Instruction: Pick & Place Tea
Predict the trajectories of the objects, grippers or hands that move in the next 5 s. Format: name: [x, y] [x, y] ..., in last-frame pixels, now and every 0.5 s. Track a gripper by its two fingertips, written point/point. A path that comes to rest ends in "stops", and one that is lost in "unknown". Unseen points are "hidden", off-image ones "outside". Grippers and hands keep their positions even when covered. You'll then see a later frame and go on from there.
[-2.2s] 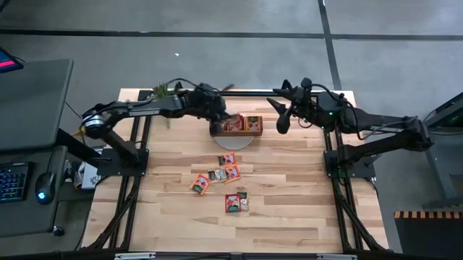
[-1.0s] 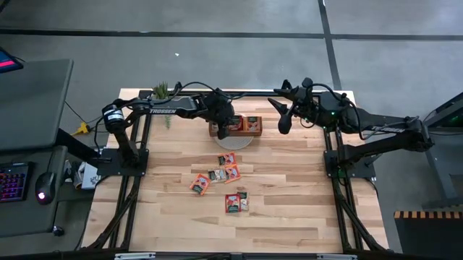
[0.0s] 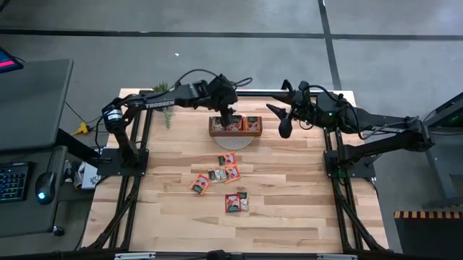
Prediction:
robot's left gripper: [234, 105]/[236, 111] [215, 87]/[218, 94] [202, 119]/[204, 127] [223, 180]/[224, 189] [225, 197]/[225, 197] [227, 200]/[227, 200] [229, 196]/[229, 196] [228, 198]/[228, 198] stops
robot's right gripper: [266, 104]/[271, 96] [267, 125]/[269, 117] [269, 158]/[268, 149] [273, 177]/[273, 168] [263, 196]/[263, 186] [260, 220]/[259, 211] [245, 222]/[243, 213] [242, 219]/[241, 210] [242, 218]/[241, 209] [243, 215]/[240, 208] [240, 214]/[237, 206]

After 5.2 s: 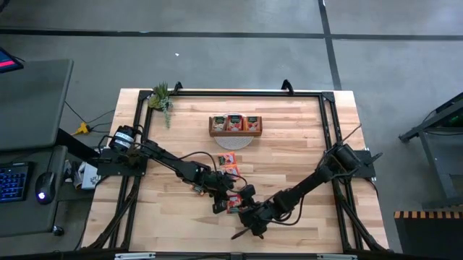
red tea packet: [234, 204] [233, 201] [232, 199] [237, 203] [248, 204] [258, 195] [257, 166] [248, 125] [237, 123] stops
grey tea packet: [241, 201] hidden [250, 181] stops
robot's left gripper: [228, 200]/[228, 200] [228, 200]/[228, 200] [228, 201]/[228, 201] [226, 189]/[226, 189] [220, 168]/[220, 168] [199, 153]/[199, 153] [198, 155]/[198, 155] [203, 148]/[203, 148] stops
robot's right gripper: [239, 209]/[238, 204] [235, 207]/[235, 207] [231, 208]/[231, 208] [236, 209]/[236, 209] [246, 205]/[246, 205] [254, 197]/[254, 197] [257, 166]/[257, 166] [251, 125]/[251, 125] [239, 120]/[239, 120] stops

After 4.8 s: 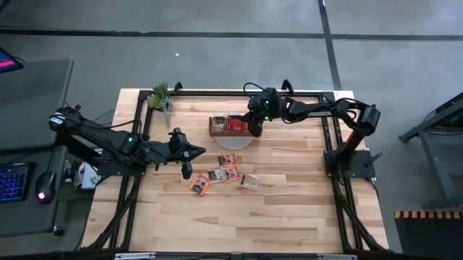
robot's left gripper: [206, 150]/[206, 150] [206, 150]/[206, 150] [206, 150]/[206, 150] [206, 152]/[206, 152] [206, 153]/[206, 153] [206, 153]/[206, 153] [206, 153]/[206, 153] [209, 157]/[209, 157] [213, 165]/[213, 165] [212, 169]/[212, 169] [212, 171]/[212, 171]
robot's right gripper: [239, 120]/[239, 120] [240, 117]/[240, 117] [238, 121]/[238, 121] [238, 121]/[238, 121] [238, 119]/[238, 117] [238, 119]/[239, 115] [246, 128]/[247, 123] [255, 156]/[255, 150] [255, 177]/[255, 171] [251, 182]/[251, 176] [246, 182]/[247, 173]

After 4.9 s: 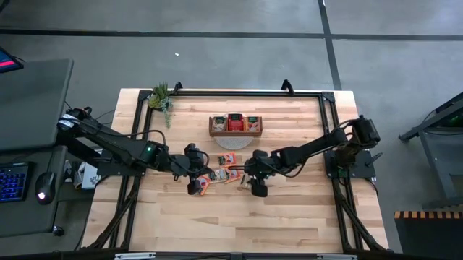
grey tea packet: [250, 182] [250, 182] [249, 181] [246, 179] [246, 175] [249, 166] [250, 152] stops
robot's left gripper: [212, 171]/[212, 171] [212, 171]/[212, 171] [210, 172]/[210, 172] [209, 173]/[209, 173] [208, 173]/[208, 173] [208, 174]/[208, 174] [212, 167]/[212, 167] [218, 153]/[218, 153] [232, 158]/[232, 158] [239, 156]/[239, 156] [242, 152]/[243, 153]
robot's right gripper: [246, 183]/[247, 175] [247, 183]/[248, 172] [246, 181]/[248, 171] [248, 177]/[250, 171] [249, 173]/[250, 172] [251, 162]/[251, 162] [246, 148]/[246, 148] [248, 146]/[248, 146] [252, 146]/[254, 143] [256, 150]/[258, 148] [257, 150]/[259, 148]

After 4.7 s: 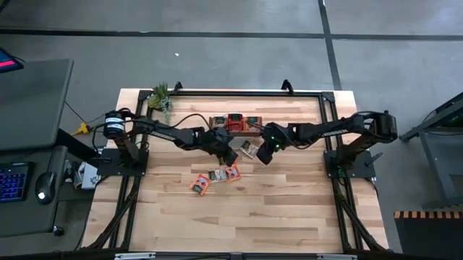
robot's left gripper: [238, 156]/[238, 156] [243, 151]/[246, 152] [242, 149]/[247, 149] [242, 150]/[247, 150] [236, 154]/[241, 154] [238, 154]/[244, 154] [244, 156]/[250, 156] [244, 153]/[249, 153] [243, 150]/[249, 150] stops
robot's right gripper: [257, 150]/[259, 148] [257, 151]/[258, 148] [256, 146]/[256, 146] [255, 150]/[255, 150] [254, 151]/[254, 151] [253, 151]/[253, 151] [253, 152]/[253, 151] [252, 154]/[252, 154] [252, 161]/[252, 161] stops

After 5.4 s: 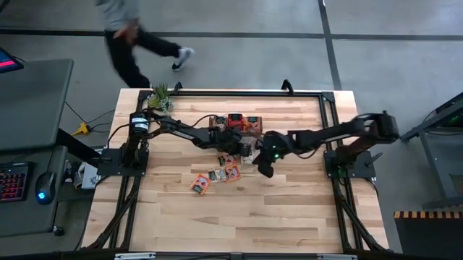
grey tea packet: [249, 154] [247, 148] [232, 134] [223, 119] [221, 106] [221, 123] [220, 123] [218, 120] [218, 123] stops
robot's left gripper: [246, 152]/[246, 152] [250, 144]/[250, 144] [238, 124]/[238, 124] [226, 109]/[226, 109] [220, 100]/[220, 100] [221, 117]/[221, 117] [222, 120]/[222, 120] [217, 113]/[217, 113] [217, 119]/[217, 119] [218, 116]/[219, 117] [216, 108]/[218, 114]
robot's right gripper: [252, 164]/[252, 164] [265, 148]/[265, 148] [268, 140]/[268, 140] [267, 131]/[267, 131] [267, 125]/[267, 125] stops

